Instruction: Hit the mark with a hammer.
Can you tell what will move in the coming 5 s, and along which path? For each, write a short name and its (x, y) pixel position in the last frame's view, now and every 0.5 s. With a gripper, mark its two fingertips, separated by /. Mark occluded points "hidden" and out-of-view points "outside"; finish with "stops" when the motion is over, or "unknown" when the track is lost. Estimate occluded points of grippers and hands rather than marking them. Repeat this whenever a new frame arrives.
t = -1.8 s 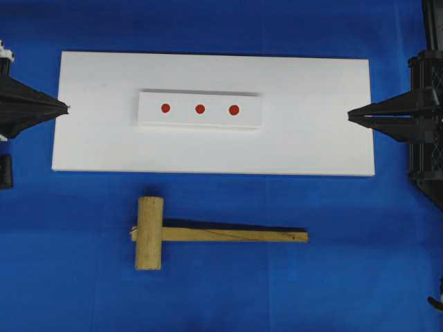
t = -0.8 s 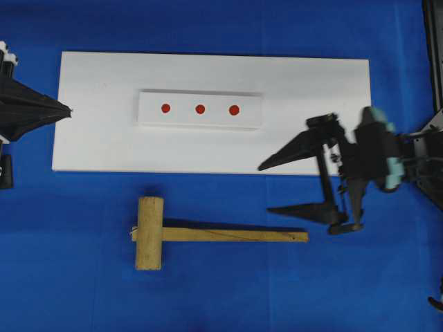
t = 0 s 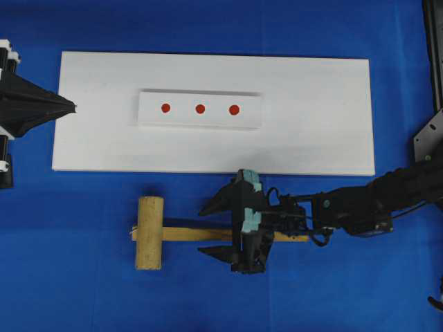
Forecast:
wooden mallet: (219, 234) (219, 232) (225, 234) (232, 219) (232, 172) (228, 123) (217, 105) (214, 99) stops
left gripper: (75, 104)/(75, 111) (76, 103)/(76, 110) (76, 103)/(76, 109) (77, 104)/(77, 111) (77, 104)/(77, 111) (77, 104)/(77, 111) (76, 104)/(76, 111) (77, 100)/(76, 112) (84, 84)/(82, 115) (110, 77)/(111, 114) (151, 75)/(153, 108)
right gripper: (198, 214)/(197, 249) (197, 220)/(196, 242) (198, 226)/(198, 242) (206, 212)/(207, 229) (204, 164)/(205, 181) (197, 115)/(198, 132) (187, 96)/(192, 113) (184, 89)/(190, 106) stops

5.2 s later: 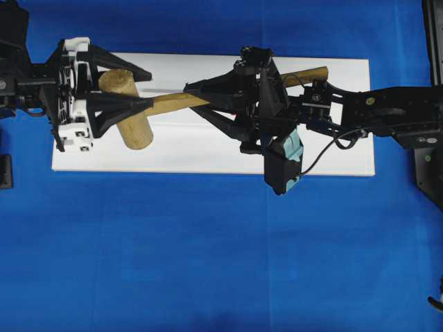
wooden mallet: (214, 99) (213, 99) (213, 98) (215, 102) (215, 105) (215, 108) (221, 110) (238, 110) (255, 109) (265, 105) (260, 98)
left gripper: (152, 77)/(154, 103) (152, 80)/(154, 104) (152, 82)/(154, 106) (150, 88)/(152, 117) (152, 91)/(152, 121) (153, 94)/(153, 124) (148, 94)/(147, 127) (131, 91)/(130, 130) (113, 88)/(112, 133) (98, 87)/(97, 135) (90, 88)/(89, 136)
right gripper: (183, 90)/(189, 107) (183, 90)/(189, 107) (186, 69)/(192, 109) (198, 85)/(202, 127) (195, 92)/(197, 123) (192, 100)/(192, 119) (197, 104)/(196, 116) (217, 104)/(215, 116) (237, 103)/(234, 115) (246, 98)/(243, 110) (242, 91)/(238, 102)

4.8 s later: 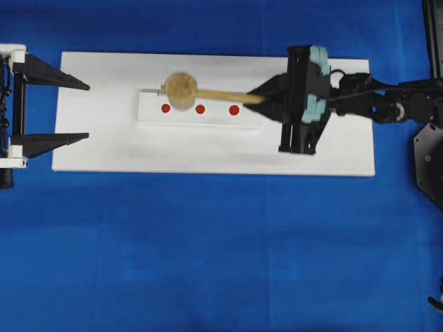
wooden mallet: (267, 100) (252, 95) (239, 99) (234, 106) (261, 97) (277, 101) (289, 103) (302, 105) (314, 107) (303, 118) (307, 108)
right gripper: (246, 93)/(243, 104) (235, 88)/(231, 99) (223, 93)/(219, 104) (221, 100)/(218, 112) (248, 90)/(242, 103) (262, 94)/(256, 106) (274, 96)/(268, 109) (286, 98)/(280, 111) (298, 101)/(291, 113) (290, 111)/(284, 122) (292, 101)/(286, 113)

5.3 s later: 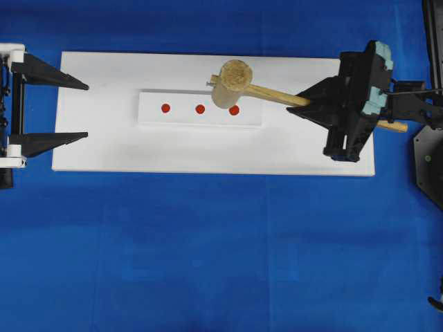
wooden mallet: (308, 104) (267, 108) (238, 119) (237, 119) (237, 119) (237, 119) (237, 116) (238, 116) (238, 121) (237, 127) (237, 129)
left gripper: (89, 88)/(88, 134) (90, 88)/(89, 135) (91, 89)/(89, 136) (116, 89)/(116, 134) (146, 89)/(147, 134) (172, 89)/(173, 132) (172, 89)/(173, 124) (167, 88)/(172, 119) (154, 86)/(170, 116) (155, 95)/(172, 121) (156, 100)/(174, 124)
right gripper: (293, 96)/(287, 109) (252, 101)/(247, 114) (223, 113)/(219, 125) (222, 113)/(218, 125) (222, 113)/(218, 125) (222, 112)/(218, 125) (222, 110)/(218, 123) (221, 107)/(218, 127) (217, 102)/(217, 143) (208, 108)/(210, 147) (202, 114)/(205, 143)

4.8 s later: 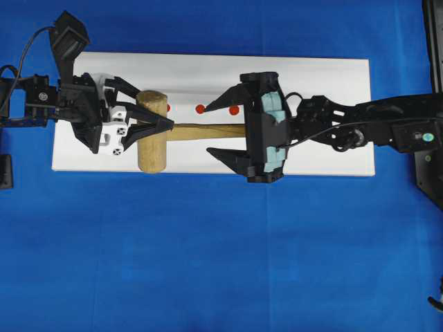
wooden mallet: (237, 131) (237, 127) (237, 120) (256, 121) (275, 123) (291, 124) (293, 126) (288, 181) (263, 206) (236, 221) (218, 227)
left gripper: (156, 101)/(174, 124) (156, 99)/(174, 123) (154, 93)/(174, 116) (137, 89)/(152, 114) (120, 84)/(130, 113) (102, 80)/(108, 111) (99, 77)/(105, 117) (100, 75)/(105, 116) stops
right gripper: (203, 111)/(206, 149) (200, 118)/(204, 135) (201, 111)/(204, 128) (221, 113)/(224, 130) (242, 115)/(244, 131) (259, 116)/(260, 133) (264, 113)/(260, 131) (256, 169)/(254, 187) (236, 194)/(233, 211) (211, 211)/(209, 227) (196, 218)/(193, 234)

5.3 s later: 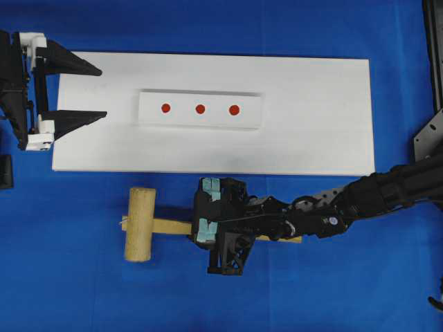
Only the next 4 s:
left gripper: (102, 73)/(107, 113) (102, 73)/(107, 114) (102, 73)/(107, 114) (102, 73)/(106, 114) (101, 74)/(106, 114) (92, 79)/(95, 120) (80, 85)/(82, 127) (69, 91)/(70, 134) (64, 94)/(65, 137)
right gripper: (192, 221)/(187, 237) (192, 224)/(187, 240) (193, 220)/(188, 241) (201, 194)/(200, 234) (232, 140)/(232, 185) (273, 120)/(271, 165) (316, 109)/(313, 152) (352, 101)/(347, 141) (353, 102)/(349, 140)

